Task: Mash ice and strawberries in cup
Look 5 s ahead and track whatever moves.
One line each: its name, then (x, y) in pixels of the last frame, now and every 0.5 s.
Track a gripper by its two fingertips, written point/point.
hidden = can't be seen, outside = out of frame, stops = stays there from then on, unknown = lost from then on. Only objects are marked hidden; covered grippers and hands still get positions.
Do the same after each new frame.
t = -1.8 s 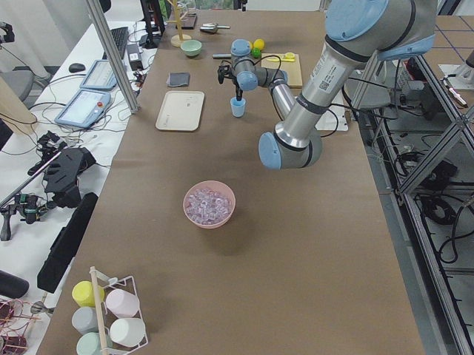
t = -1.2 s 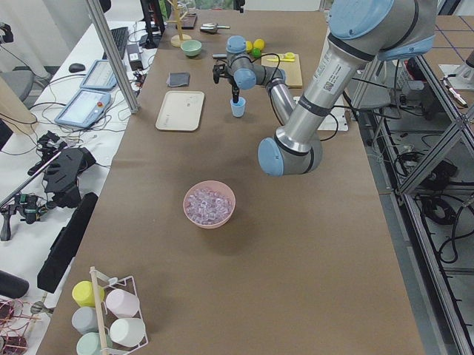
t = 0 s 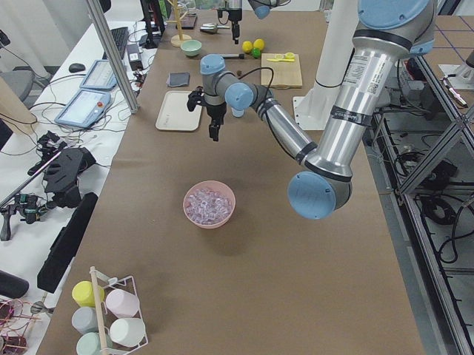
robot's left gripper: (216, 142)/(221, 126) (213, 154)/(219, 138) (213, 154)/(219, 138) (214, 156)/(220, 139) (211, 171)/(218, 154) (207, 192)/(216, 173) (203, 206)/(213, 187) (202, 211)/(213, 191) (200, 225)/(212, 204) (199, 231)/(211, 209) (199, 231)/(211, 210)
robot's right gripper: (236, 44)/(234, 40) (238, 61)/(237, 55) (240, 68)/(238, 62) (241, 73)/(239, 67) (241, 74)/(239, 68) (240, 74)/(239, 69) (240, 74)/(240, 71) (239, 71)/(238, 68) (237, 75)/(236, 73) (241, 84)/(240, 83) (246, 93)/(245, 91)

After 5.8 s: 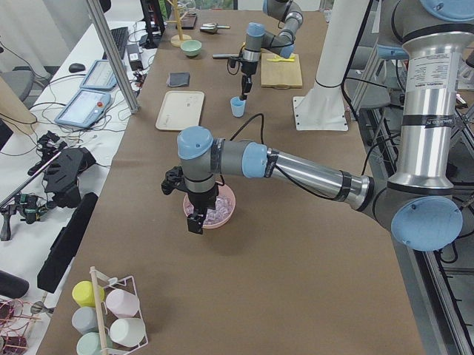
robot's left gripper: (200, 232)/(212, 210) (200, 233)/(212, 210) (200, 234)/(212, 212) (200, 242)/(211, 218) (202, 248)/(211, 223) (202, 247)/(211, 222) (200, 245)/(210, 219) stops
robot's right gripper: (243, 98)/(242, 96) (239, 99)/(238, 97) (236, 95)/(235, 89) (228, 75)/(228, 69) (223, 59)/(223, 52) (220, 50)/(221, 43) (218, 51)/(220, 43) (218, 53)/(219, 46) (220, 56)/(221, 50) (221, 58)/(222, 53) (221, 58)/(222, 54)

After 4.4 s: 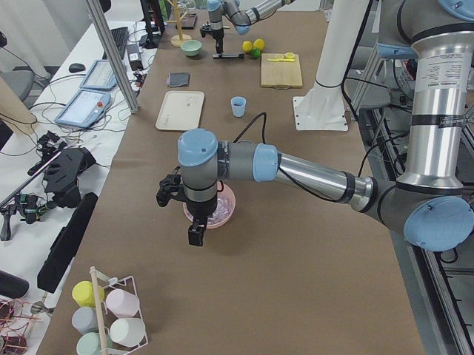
steel muddler with black tip: (228, 56) (228, 56) (228, 56) (226, 55) (224, 54) (224, 56) (224, 58) (224, 61) (225, 64) (226, 68) (225, 73)
robot's left gripper: (199, 244)/(209, 218) (201, 244)/(210, 218) (201, 243)/(210, 218) (202, 244)/(212, 218) (206, 246)/(215, 220) (208, 247)/(216, 221) (208, 248)/(216, 221) (208, 249)/(216, 222) (206, 248)/(215, 222) stops
robot's right gripper: (221, 57)/(222, 52) (221, 58)/(222, 54) (222, 58)/(222, 56) (220, 58)/(220, 56) (216, 54)/(216, 52) (216, 53)/(216, 52) (215, 55)/(215, 54) (216, 59)/(215, 58) (216, 58)/(215, 57) (219, 63)/(217, 63) (218, 66)/(216, 65)

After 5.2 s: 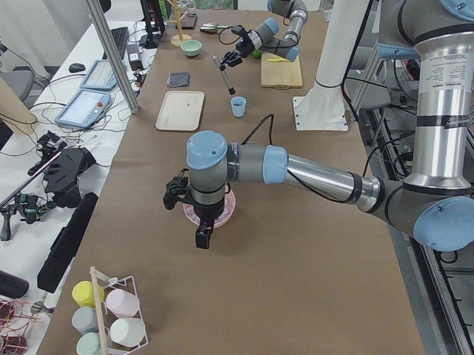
steel muddler with black tip: (224, 75) (229, 80) (230, 84) (231, 87) (231, 89) (231, 87) (230, 84) (230, 83) (231, 86) (230, 86) (224, 76)
robot's right gripper: (218, 68)/(216, 67) (224, 74)/(221, 72) (223, 76)/(221, 74) (225, 81)/(223, 79) (225, 82)/(223, 80) (225, 82)/(223, 80) (224, 75)/(222, 74) (224, 78)/(222, 76) (225, 83)/(222, 81) (225, 83)/(223, 81) (224, 77)/(221, 76)

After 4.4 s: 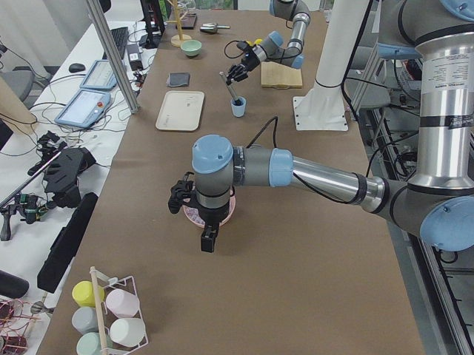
steel muddler with black tip: (231, 89) (225, 79) (220, 69) (218, 60) (226, 53) (233, 47) (230, 50) (228, 53) stops
robot's left gripper: (210, 250)/(218, 223) (210, 250)/(218, 223) (210, 250)/(218, 223) (210, 250)/(218, 223) (212, 250)/(220, 223) (211, 249)/(219, 223) (211, 249)/(219, 222) (211, 246)/(219, 219) (211, 245)/(219, 219) (211, 248)/(219, 221) (199, 256)/(206, 228)
robot's right gripper: (225, 83)/(223, 81) (224, 80)/(222, 78) (217, 65)/(214, 64) (208, 52)/(206, 50) (216, 43)/(216, 42) (226, 47)/(226, 45) (223, 51)/(223, 49) (222, 54)/(222, 51) (222, 54)/(222, 51) (218, 46)/(219, 40) (214, 27)/(215, 21)

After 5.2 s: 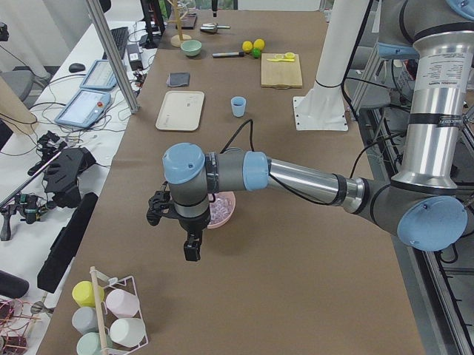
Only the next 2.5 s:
robot's right gripper: (215, 15)/(216, 10) outside outside stops

